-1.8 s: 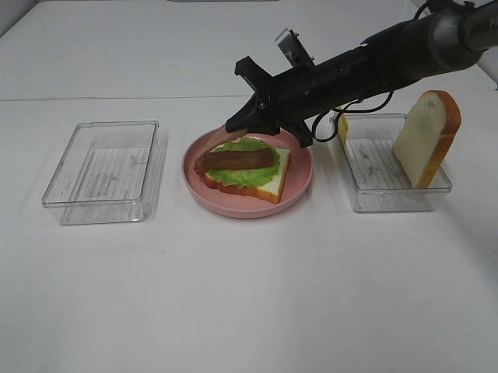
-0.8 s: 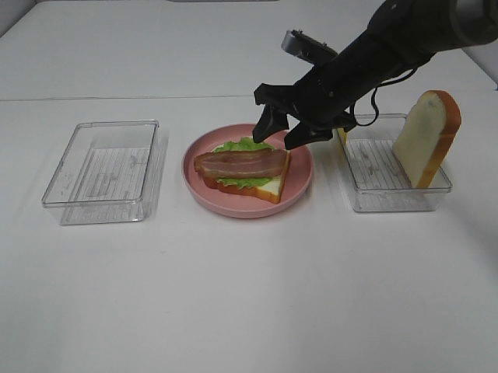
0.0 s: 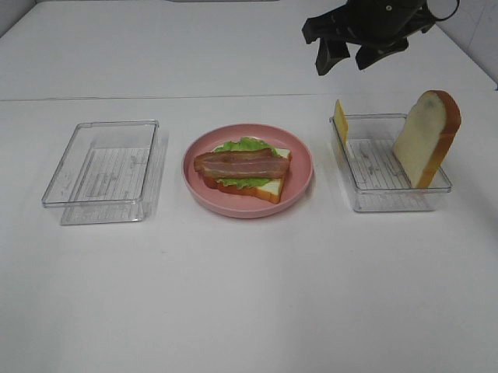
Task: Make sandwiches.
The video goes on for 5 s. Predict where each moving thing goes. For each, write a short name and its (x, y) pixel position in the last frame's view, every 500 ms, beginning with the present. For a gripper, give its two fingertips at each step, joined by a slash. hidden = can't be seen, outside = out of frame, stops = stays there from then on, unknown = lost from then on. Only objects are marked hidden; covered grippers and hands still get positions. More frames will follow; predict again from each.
yellow cheese slice: (341, 124) (341, 124) (341, 124) (341, 124) (343, 126) (345, 121) (303, 85) (250, 125) (229, 156) (244, 158) (256, 160)
black robot gripper: (321, 74)/(361, 68) (324, 84)/(362, 79) (326, 102)/(363, 99) (329, 120)/(363, 120) (335, 128)/(352, 127) (340, 116)/(345, 112) (300, 77)/(305, 73) (249, 117)/(254, 113) (230, 148)/(238, 145) (235, 149)/(263, 148) (243, 139)/(286, 141)

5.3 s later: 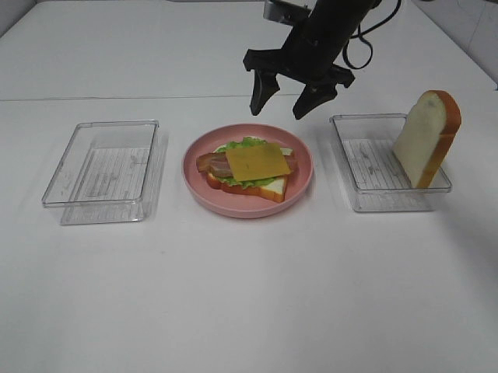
plain white bread slice: (426, 138) (426, 138) (426, 138) (426, 138) (426, 138) (426, 139) (410, 118) (364, 87) (299, 102) (243, 125) (240, 141)
black robot gripper: (254, 114)/(297, 118) (318, 78)/(366, 69) (378, 66)/(428, 65) (416, 72)/(467, 77) (410, 104)/(461, 107) (412, 122)/(451, 119) (410, 102)/(431, 93) (370, 70)/(391, 69) (310, 84)/(331, 95) (254, 108)/(273, 119) (250, 124)/(270, 133)

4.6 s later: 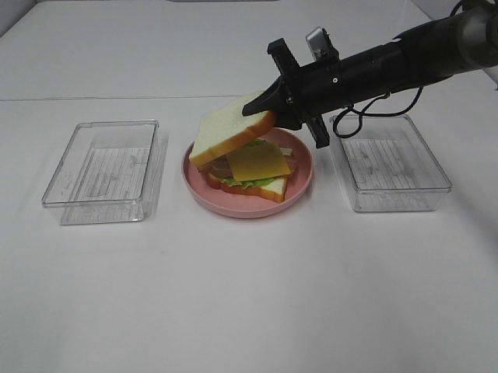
plain white bread slice: (232, 129) (242, 144) (247, 148) (251, 152) (254, 155) stops
black robot gripper: (243, 113)/(261, 124) (252, 127)/(272, 136) (280, 125)/(310, 133) (309, 123)/(349, 129) (335, 121)/(383, 126) outside outside outside outside outside outside

